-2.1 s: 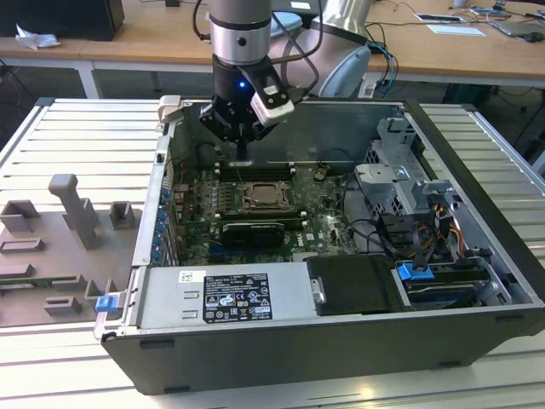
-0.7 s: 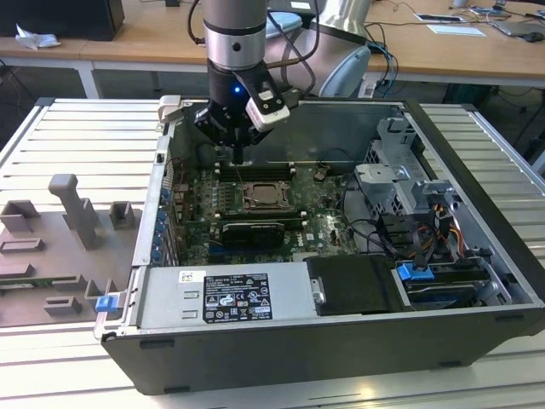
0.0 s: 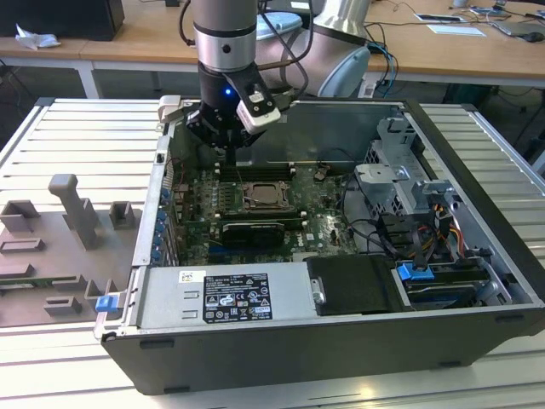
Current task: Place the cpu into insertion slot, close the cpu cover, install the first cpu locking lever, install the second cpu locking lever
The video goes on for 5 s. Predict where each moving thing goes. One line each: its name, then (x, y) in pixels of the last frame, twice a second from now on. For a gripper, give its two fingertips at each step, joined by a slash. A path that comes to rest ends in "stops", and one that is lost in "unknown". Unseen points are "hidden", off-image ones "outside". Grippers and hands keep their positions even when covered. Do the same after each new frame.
first metal CPU locking lever: (240, 176) (240, 176) (240, 176) (240, 176) (240, 176) (242, 175) (246, 174) (256, 175) stops
gripper: (232, 166)/(232, 166) (229, 166)/(229, 166) (224, 167)/(223, 167) (223, 168)/(222, 168) (228, 162)/(228, 162) (233, 163)/(232, 163) (239, 164)/(239, 164) (248, 164)/(247, 164) (251, 163)/(250, 163) (253, 164)/(252, 164) (258, 167)/(258, 167)

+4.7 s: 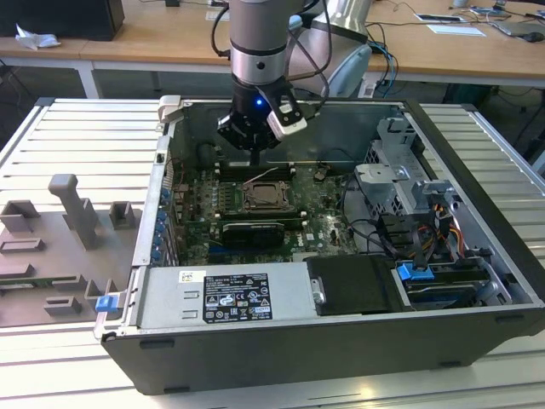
gripper: (254, 165)/(254, 165) (260, 168)/(260, 168) (261, 170)/(261, 170) (264, 171)/(264, 171) (268, 172)/(268, 172) (270, 175)/(270, 175) (271, 177)/(270, 177) stops

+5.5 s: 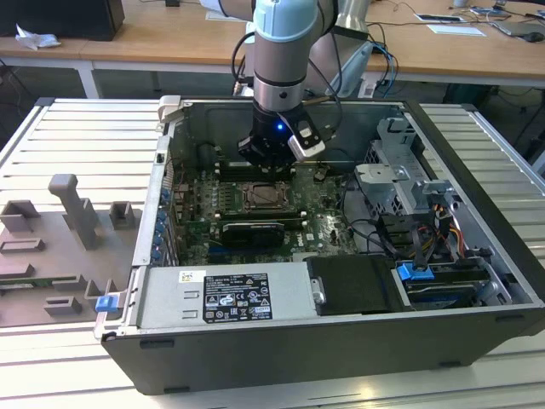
gripper: (271, 182)/(271, 182) (271, 182)/(271, 182) (271, 179)/(271, 179) (272, 176)/(271, 176) (272, 177)/(271, 177) (272, 178)/(271, 178) (272, 178)/(272, 178) (272, 179)/(272, 179) (272, 179)/(272, 179) (273, 174)/(272, 174) (274, 167)/(273, 167)

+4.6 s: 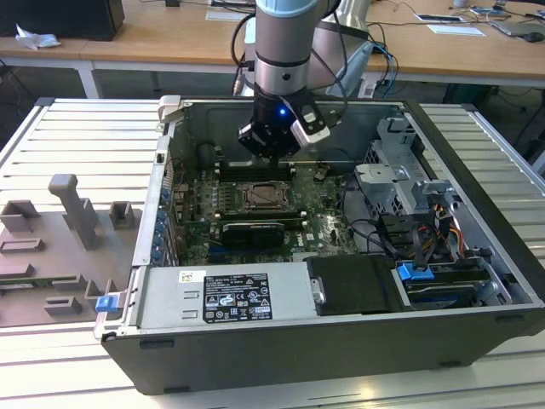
gripper: (273, 172)/(272, 172) (274, 169)/(274, 169) (274, 176)/(274, 176) (274, 184)/(274, 184) (275, 190)/(274, 190) (275, 196)/(275, 196) (271, 199)/(271, 199) (261, 200)/(260, 200) (259, 203)/(258, 203) (253, 204)/(252, 204) (251, 208)/(250, 208)

